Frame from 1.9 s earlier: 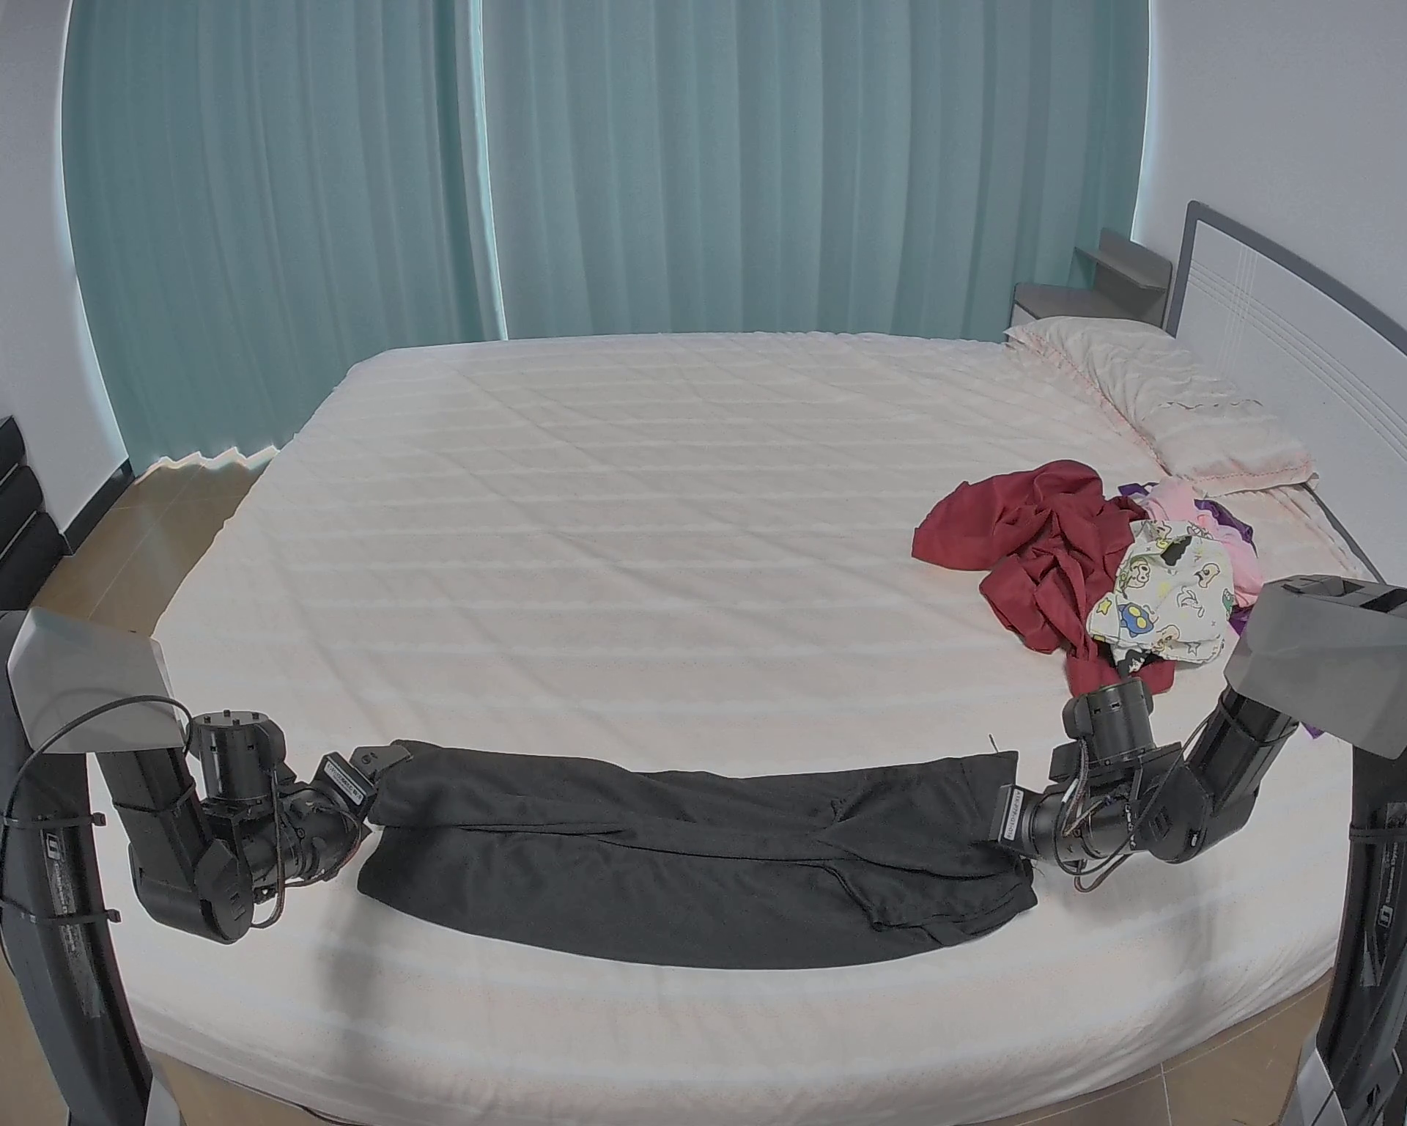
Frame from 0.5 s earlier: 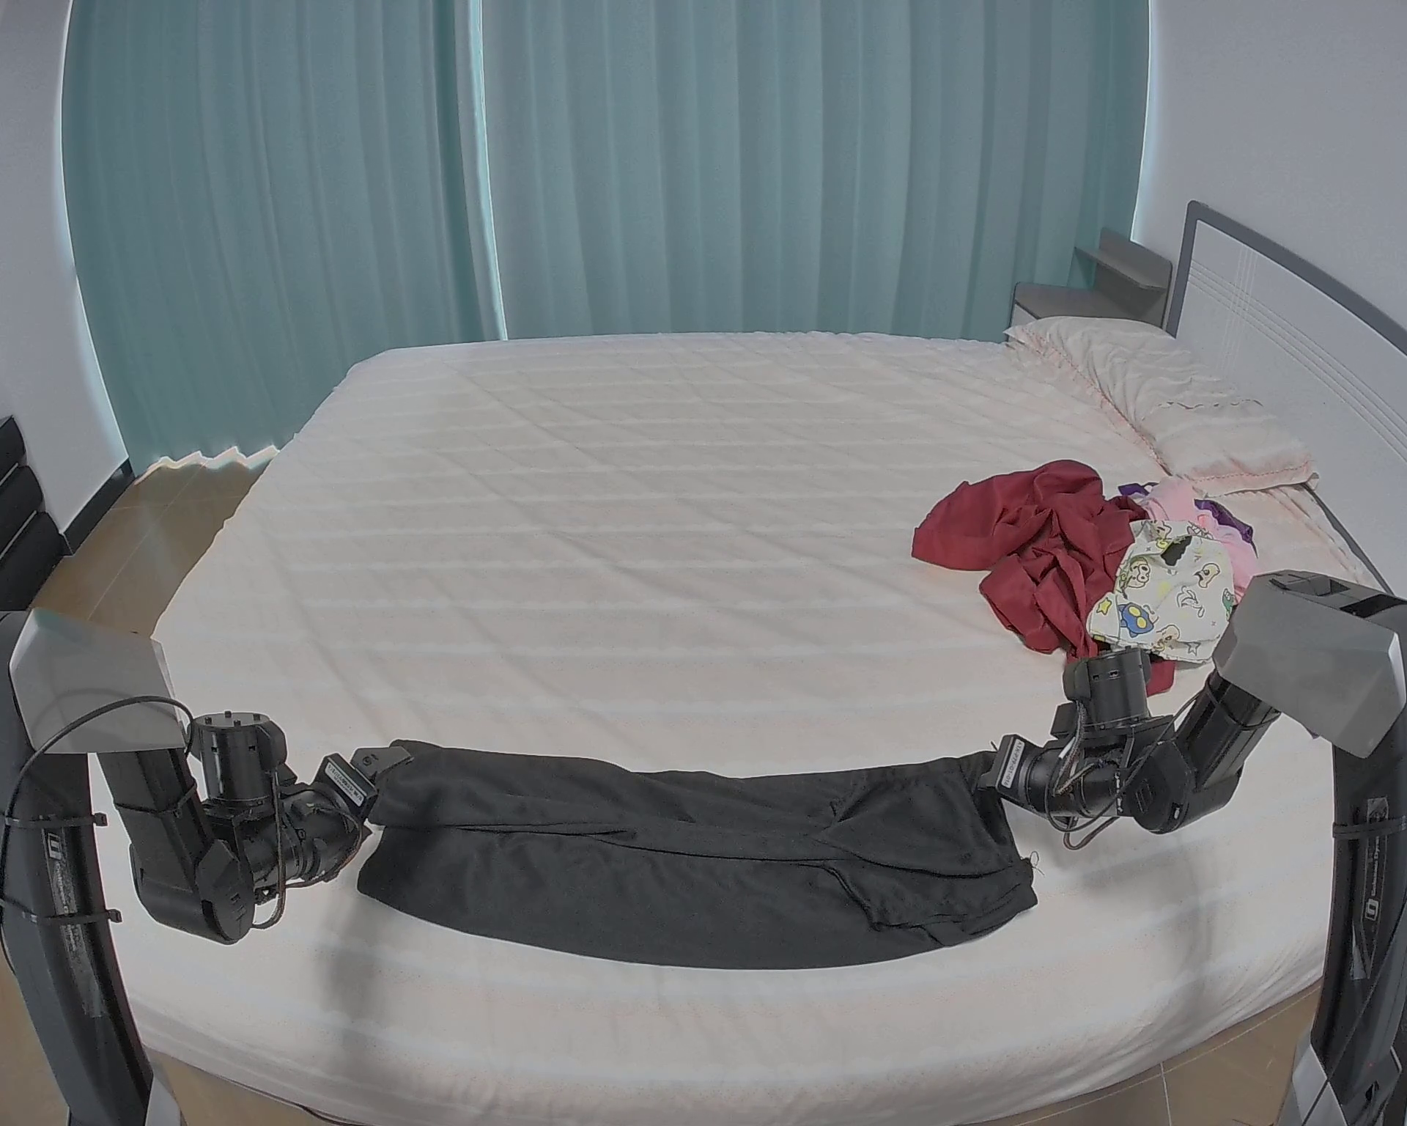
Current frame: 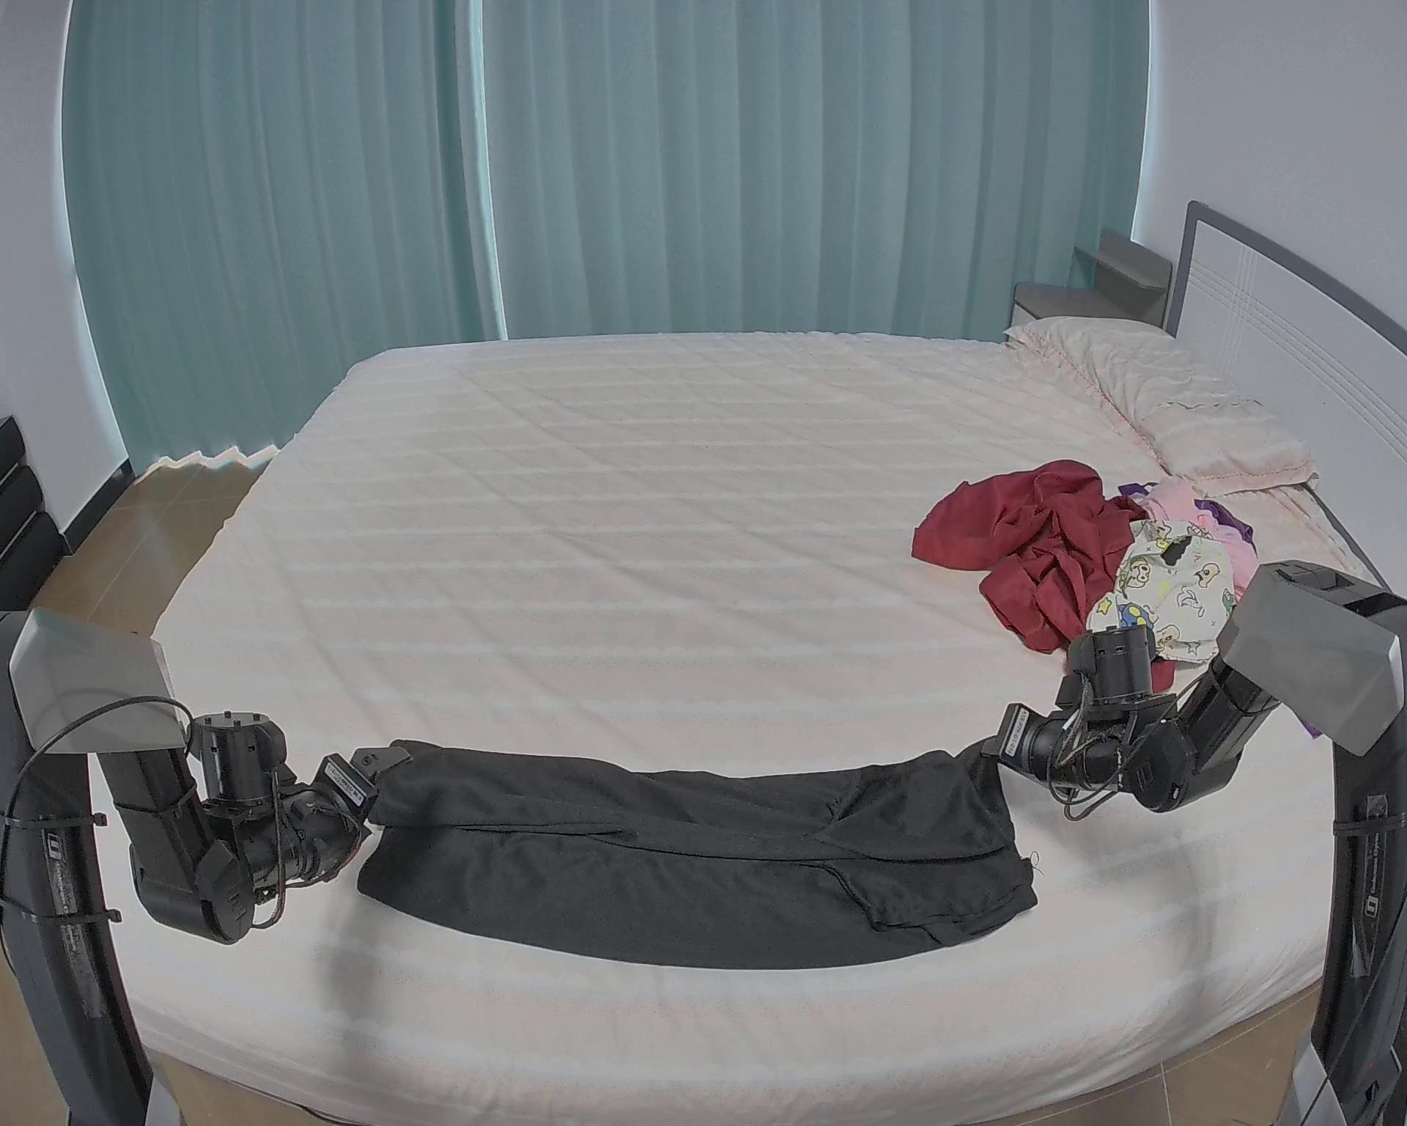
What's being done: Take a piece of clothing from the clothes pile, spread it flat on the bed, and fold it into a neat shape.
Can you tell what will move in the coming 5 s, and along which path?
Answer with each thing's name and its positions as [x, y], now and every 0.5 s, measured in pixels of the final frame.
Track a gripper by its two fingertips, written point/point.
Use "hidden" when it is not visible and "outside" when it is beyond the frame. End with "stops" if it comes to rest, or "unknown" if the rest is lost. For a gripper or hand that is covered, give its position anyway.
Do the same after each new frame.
robot's left gripper: [365, 828]/[403, 757] [365, 828]/[403, 757] [365, 827]/[403, 756] [341, 837]/[394, 781] [346, 885]/[412, 852] [383, 886]/[395, 881] [375, 928]/[380, 927] [368, 909]/[372, 908] [365, 904]/[369, 902] [361, 908]/[365, 906] [357, 925]/[361, 923]
robot's right gripper: [988, 747]/[991, 749] [998, 729]/[1001, 731] [1002, 720]/[1005, 722] [978, 719]/[1040, 757] [998, 763]/[1056, 814] [998, 774]/[1056, 826] [1001, 775]/[1057, 826] [986, 846]/[1052, 878] [972, 867]/[1042, 893] [1006, 889]/[1012, 891] [1020, 889]/[1025, 891]

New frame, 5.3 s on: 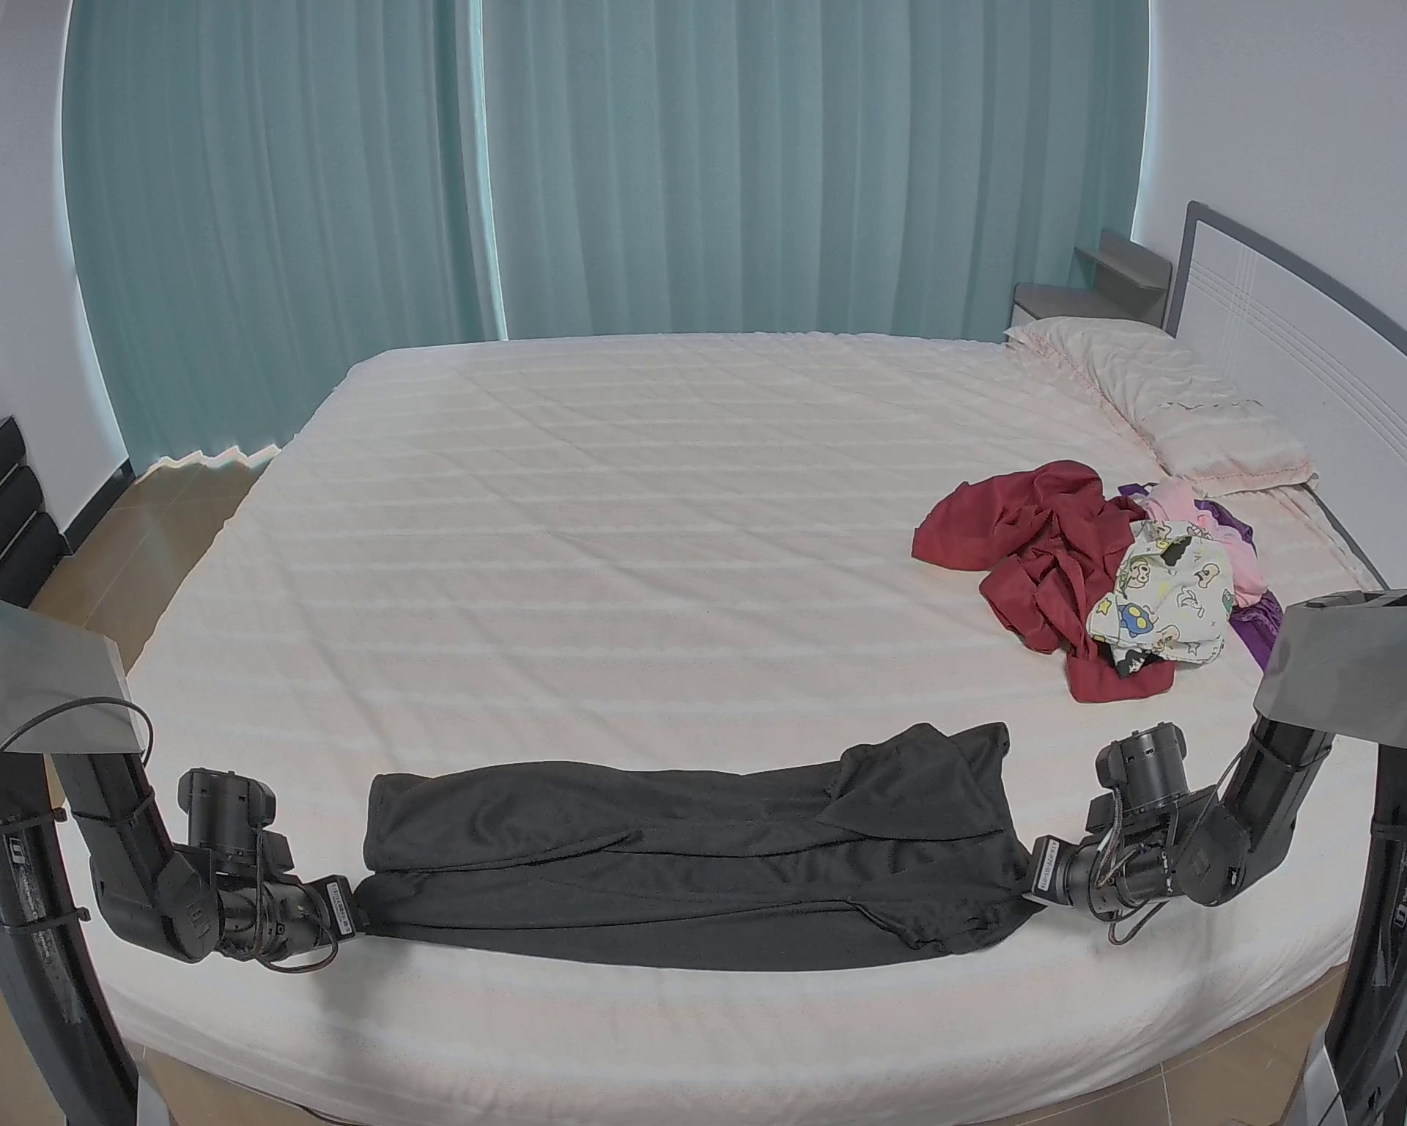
robot's left gripper: [349, 921]/[362, 918] [323, 904]/[392, 870] [370, 889]/[408, 873] [386, 867]/[390, 865] [376, 857]/[380, 855] [373, 857]/[377, 855] [357, 854]/[361, 852] [360, 853]/[364, 851] [330, 869]/[390, 824] [342, 825]/[409, 796] [371, 839]/[440, 822]
robot's right gripper: [1016, 888]/[1024, 891] [991, 838]/[1063, 867] [990, 820]/[1060, 852] [962, 814]/[1033, 831] [945, 838]/[1016, 848] [979, 849]/[983, 850] [1005, 814]/[1009, 815] [999, 808]/[1003, 809] [974, 793]/[1034, 820] [979, 793]/[1037, 823] [970, 804]/[1029, 832]

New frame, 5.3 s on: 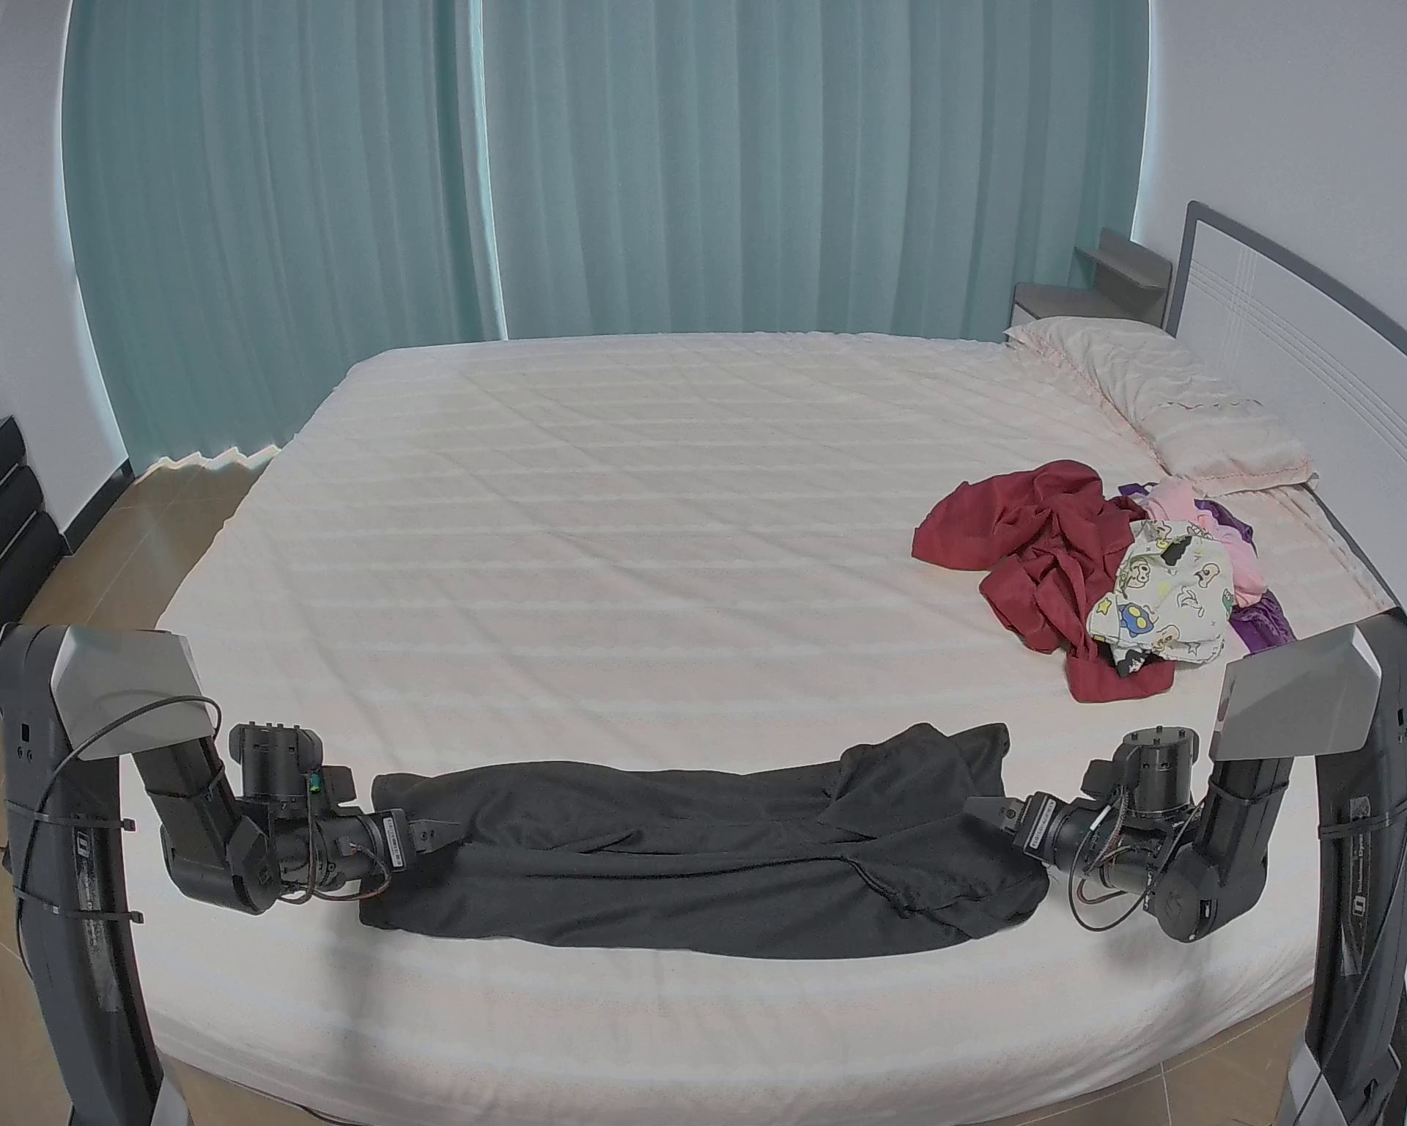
black trousers: [706, 856] [706, 857] [683, 862] [631, 866] [569, 866] [569, 866] [612, 866] [640, 866] [658, 866] [676, 866] [684, 862]
robot's left gripper: [390, 842]/[460, 830] [420, 836]/[427, 835] [370, 817]/[377, 815] [308, 795]/[314, 792] [247, 796]/[253, 793] [217, 775]/[224, 772] [374, 772]/[384, 768] [606, 771]/[618, 766] [728, 772]/[741, 768] [683, 794]/[808, 756] [606, 865]/[725, 807]

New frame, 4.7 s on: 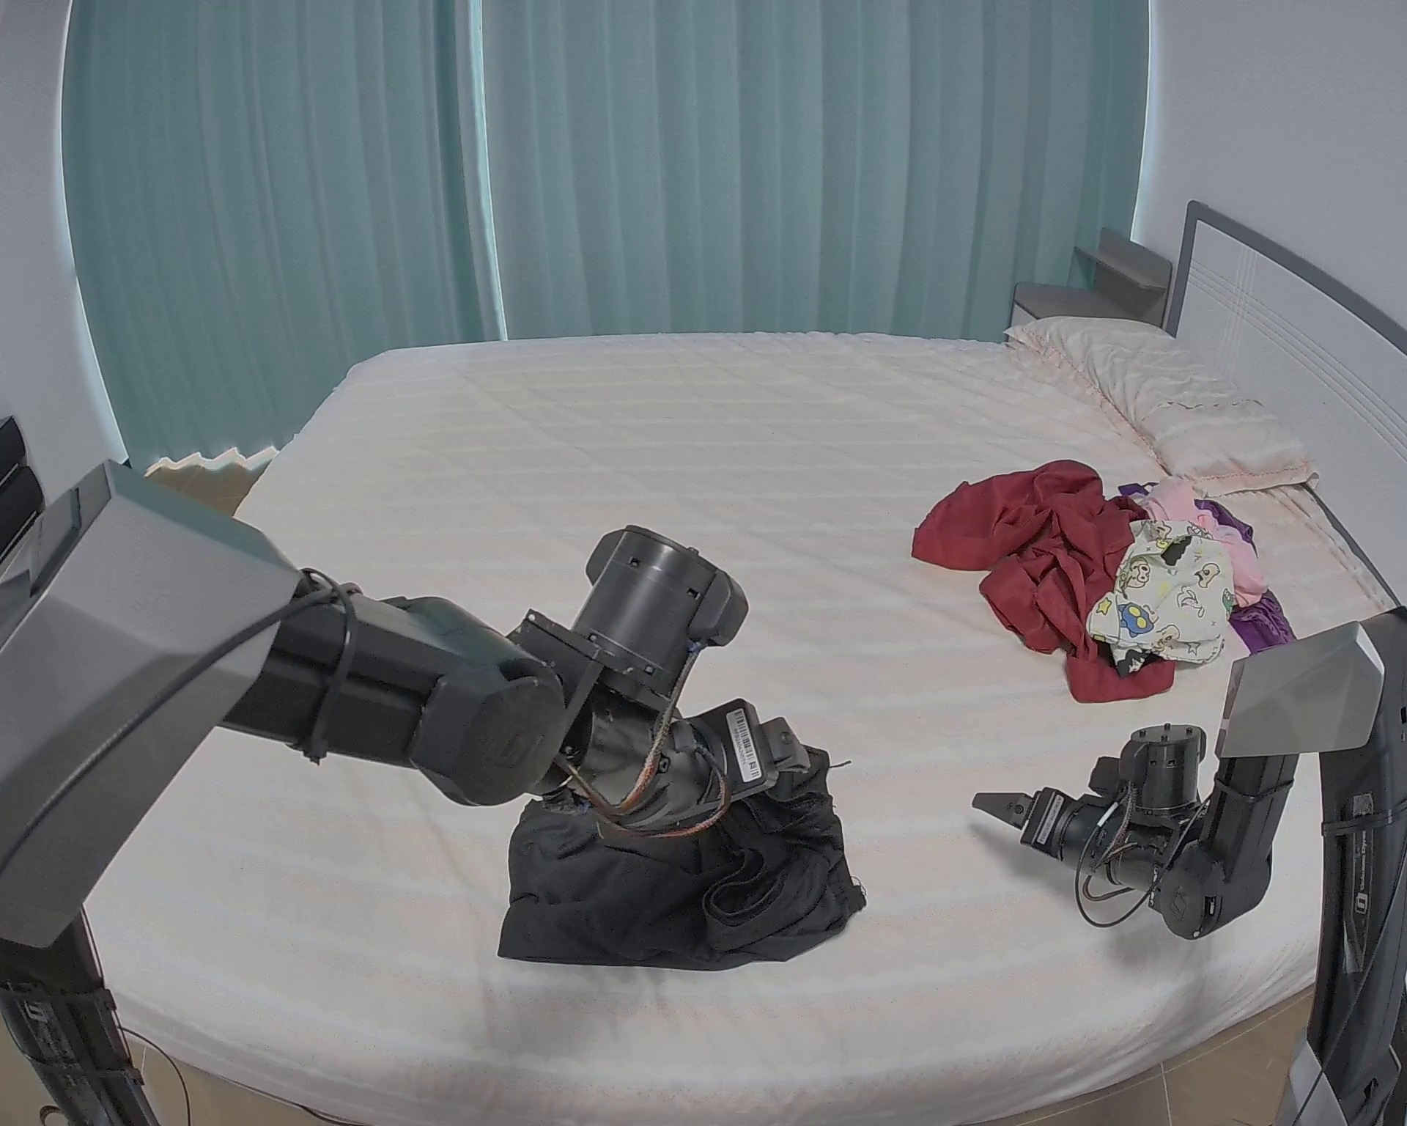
black trousers: [684, 866] [684, 852] [701, 838] [744, 840] [786, 846] [804, 849] [811, 850] stops
robot's left gripper: [672, 809]/[797, 763] [545, 906]/[651, 835] [490, 885]/[554, 788] [466, 869]/[511, 772] [465, 888]/[510, 802] stops
robot's right gripper: [978, 798]/[1036, 827] [973, 801]/[1032, 830] [955, 800]/[1016, 826] [891, 791]/[964, 810] [800, 830]/[899, 826] [888, 858]/[893, 858] [970, 858]/[975, 857] [946, 824]/[1031, 829] [934, 733]/[1015, 760] [855, 755]/[940, 775] [905, 759]/[911, 760]

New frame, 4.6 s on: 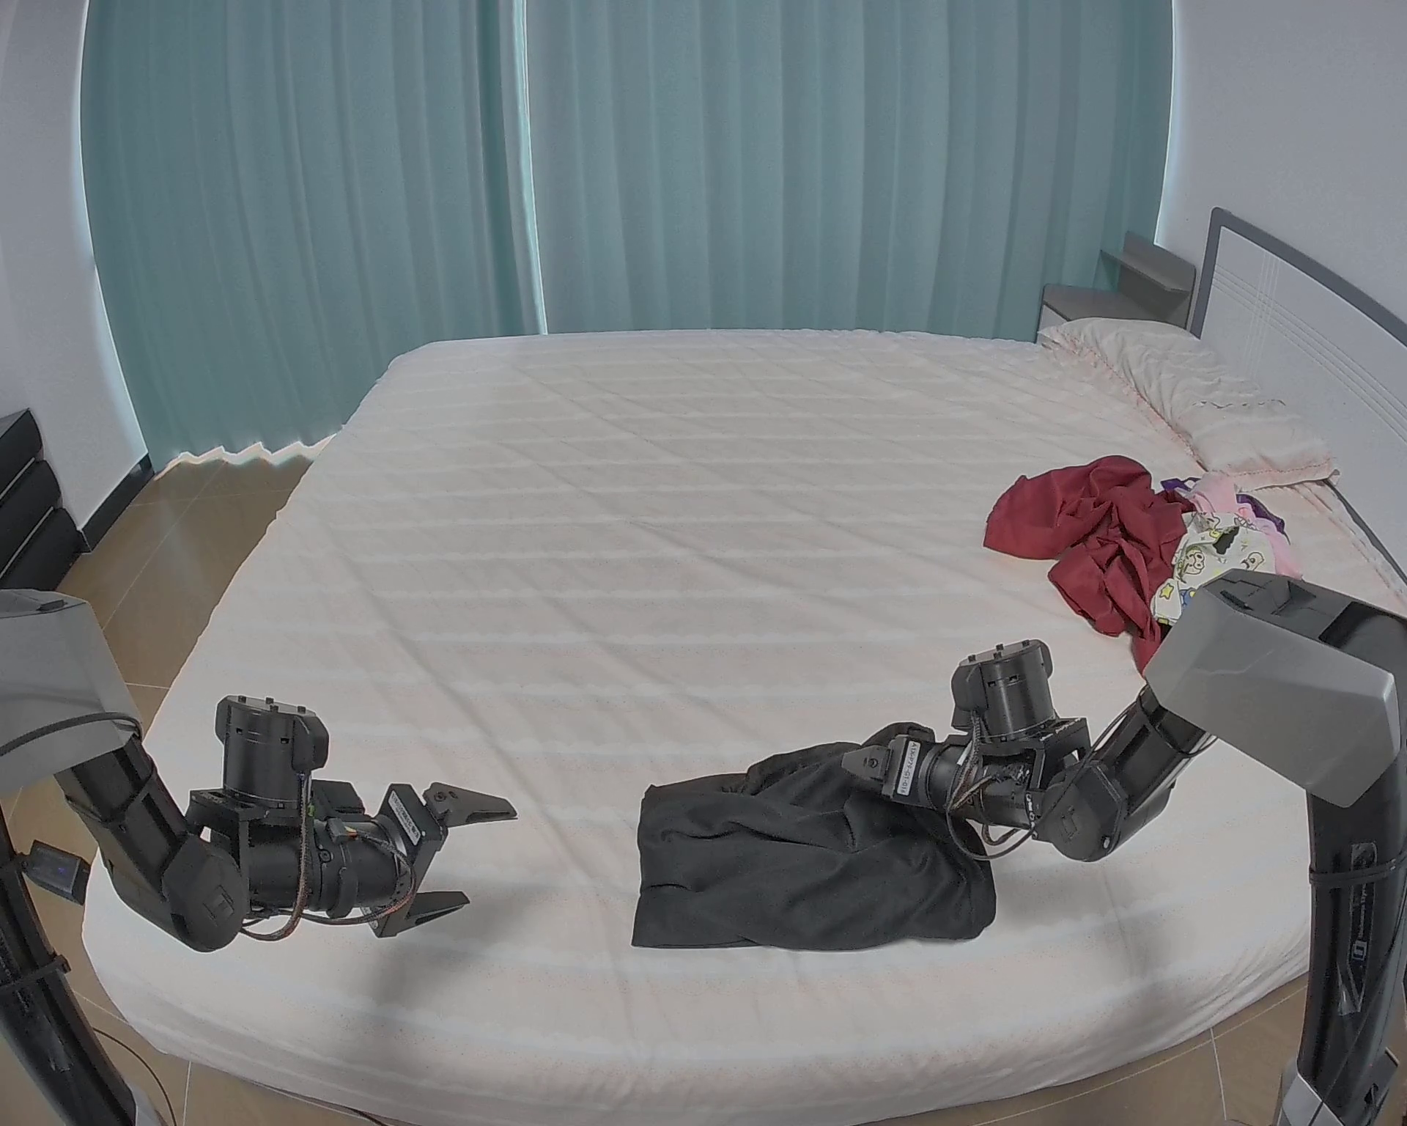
robot's right gripper: [851, 757]/[936, 777] [917, 750]/[921, 751] [962, 718]/[966, 720] [960, 712]/[984, 728] [945, 731]/[1013, 770] [930, 842]/[1001, 858] [982, 862]/[986, 863] [1004, 878]/[1008, 879] [970, 829]/[1039, 847] [946, 727]/[1007, 769] [955, 740]/[961, 744]

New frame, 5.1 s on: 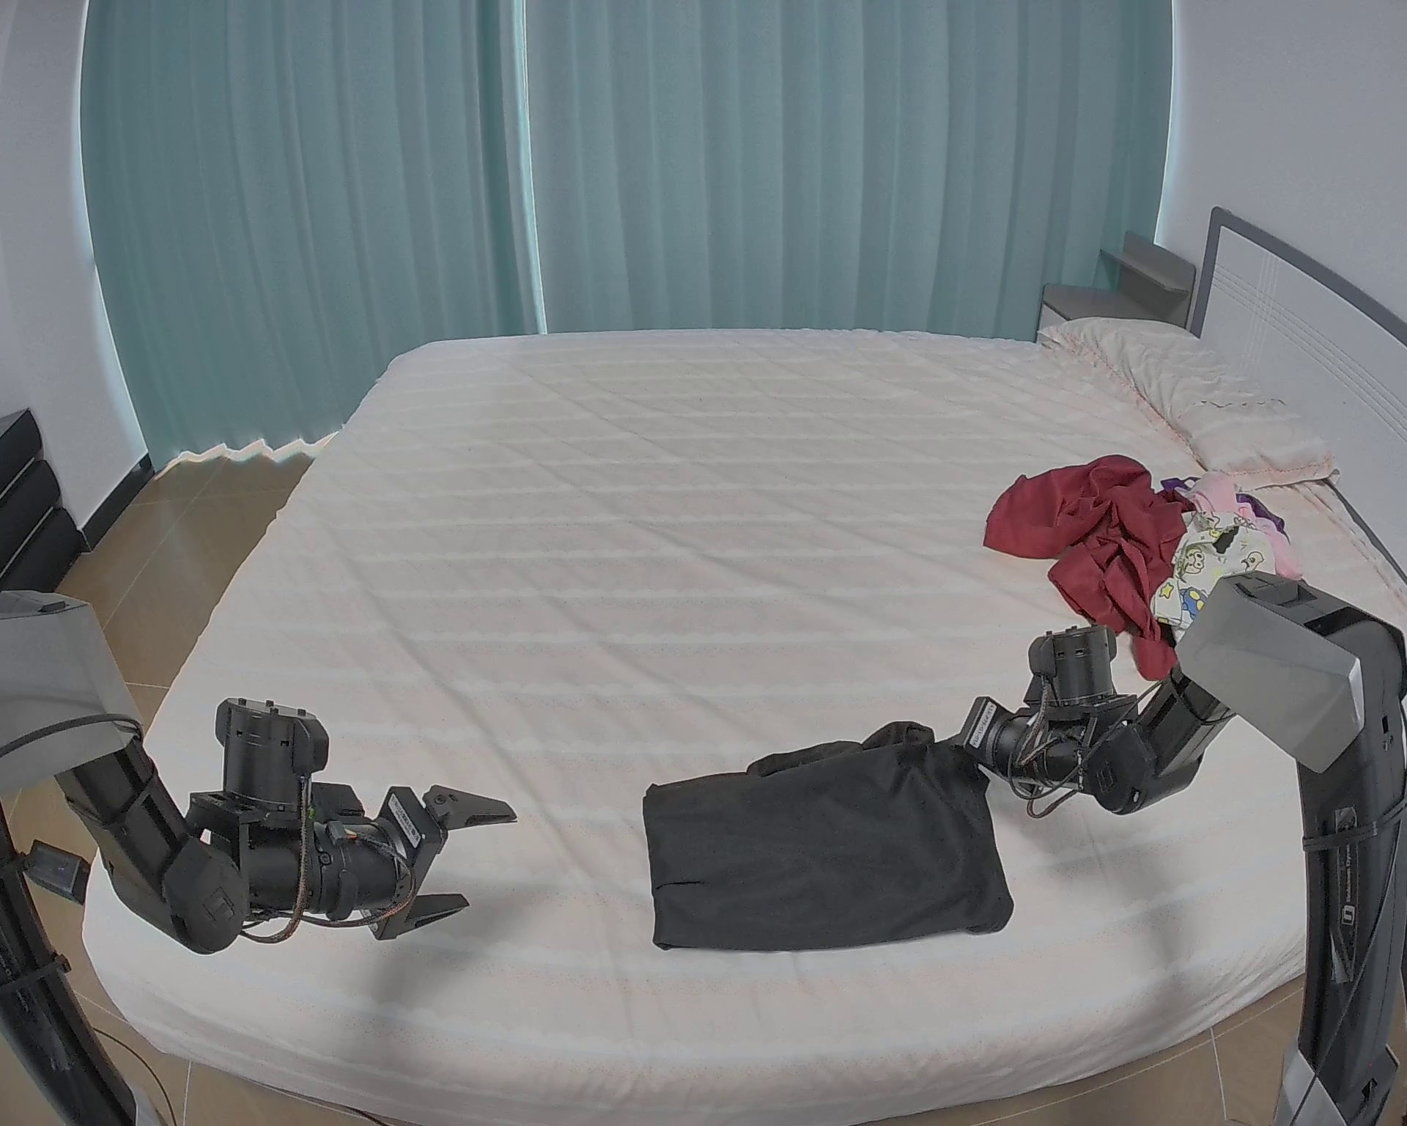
robot's left gripper: [464, 899]/[511, 814] [464, 899]/[510, 814] [462, 899]/[509, 814] [489, 856]/[557, 796] [584, 841]/[672, 822] [638, 856]/[727, 844] [682, 850]/[752, 841] [710, 847]/[716, 844] [702, 847]/[709, 845] [693, 857]/[699, 854] [691, 855]/[698, 852]
robot's right gripper: [956, 740]/[960, 742] [983, 725]/[986, 728] [966, 722]/[1014, 762] [943, 785]/[1009, 809] [917, 809]/[985, 826] [895, 816]/[963, 829] [899, 826]/[940, 834] [909, 830]/[915, 832] [904, 820]/[910, 822] stops

